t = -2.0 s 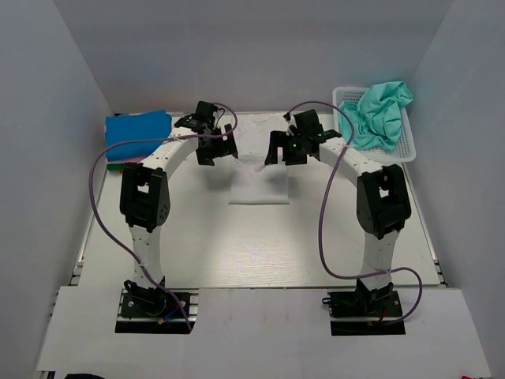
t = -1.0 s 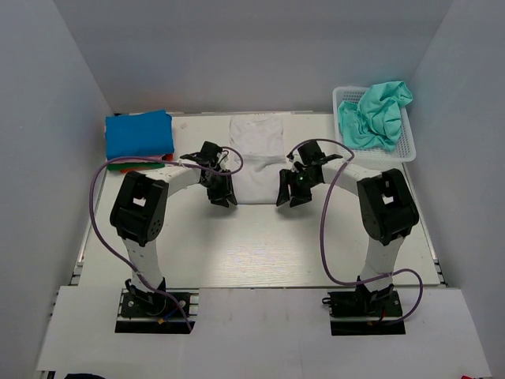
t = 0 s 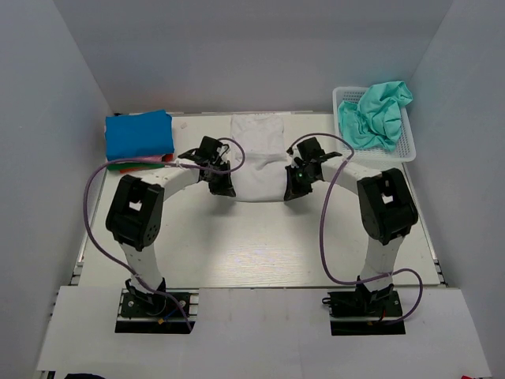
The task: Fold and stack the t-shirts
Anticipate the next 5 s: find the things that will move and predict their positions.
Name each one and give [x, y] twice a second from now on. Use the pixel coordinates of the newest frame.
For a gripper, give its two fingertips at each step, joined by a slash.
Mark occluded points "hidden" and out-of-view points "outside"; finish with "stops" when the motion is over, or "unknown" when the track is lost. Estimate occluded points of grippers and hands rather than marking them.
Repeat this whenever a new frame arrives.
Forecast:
white t-shirt: [259, 159] [265, 172] [267, 176] [267, 176] [267, 177] [269, 181] [267, 174] [264, 164] [264, 166] [254, 179] [254, 177]
robot's left gripper: [235, 195]/[235, 195] [224, 208]/[244, 205] [234, 221]/[242, 221] [235, 218]/[243, 218] [237, 220]/[237, 220] [241, 188]/[241, 188] [239, 157]/[239, 157] [241, 138]/[241, 138] [227, 164]/[227, 164] [217, 182]/[217, 182] [225, 161]/[225, 161]
robot's right gripper: [285, 199]/[285, 199] [290, 212]/[290, 212] [289, 214]/[289, 214] [289, 213]/[289, 213] [291, 216]/[291, 216] [295, 190]/[295, 190] [298, 160]/[298, 160] [294, 149]/[294, 149] [283, 165]/[283, 165] [280, 181]/[280, 181] [283, 175]/[283, 175]

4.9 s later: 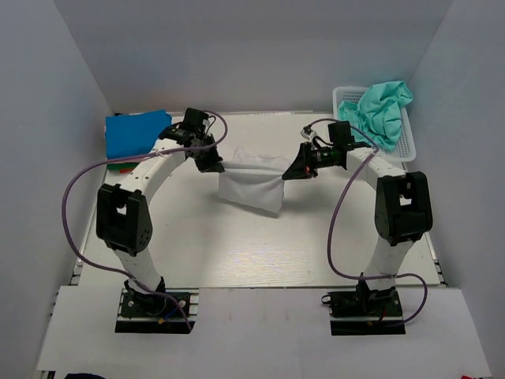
white t-shirt: [253, 180] [256, 167] [259, 165] [260, 165] [253, 164] stops
robot's left gripper: [222, 170]/[222, 170] [236, 142]/[236, 142] [231, 133]/[251, 125] [242, 154]/[260, 147] [231, 167]/[251, 159] [237, 138]/[256, 129] [233, 145]/[251, 136] [221, 137]/[241, 129] [211, 155]/[232, 148] [212, 168]/[231, 165] [221, 167]/[233, 166]
robot's right gripper: [282, 177]/[282, 177] [288, 157]/[288, 157] [283, 134]/[299, 139] [260, 168]/[274, 169] [264, 161]/[280, 161] [249, 169]/[261, 165] [258, 189]/[271, 185] [247, 168]/[260, 162] [239, 176]/[250, 174] [239, 154]/[248, 149] [255, 150]/[265, 145]

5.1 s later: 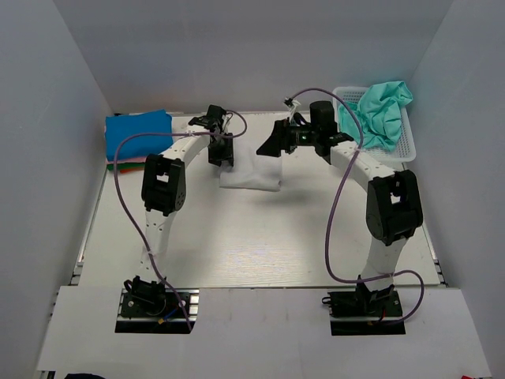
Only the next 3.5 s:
white t-shirt: [251, 164] [245, 163] [196, 144] [170, 130] [156, 120] [147, 126] [143, 133] [143, 133]
robot's left gripper: [223, 166]/[233, 165] [222, 159]/[222, 159] [180, 125]/[180, 125] [151, 108]/[151, 108] [131, 101]/[131, 101] [108, 114]/[108, 114] [93, 127]/[119, 124] [151, 139]/[173, 131]
robot's right gripper: [256, 151]/[266, 147] [271, 148]/[284, 144] [274, 152]/[289, 147] [274, 151]/[288, 147] [270, 145]/[283, 141] [268, 140]/[281, 138] [268, 139]/[282, 136] [280, 148]/[297, 147]

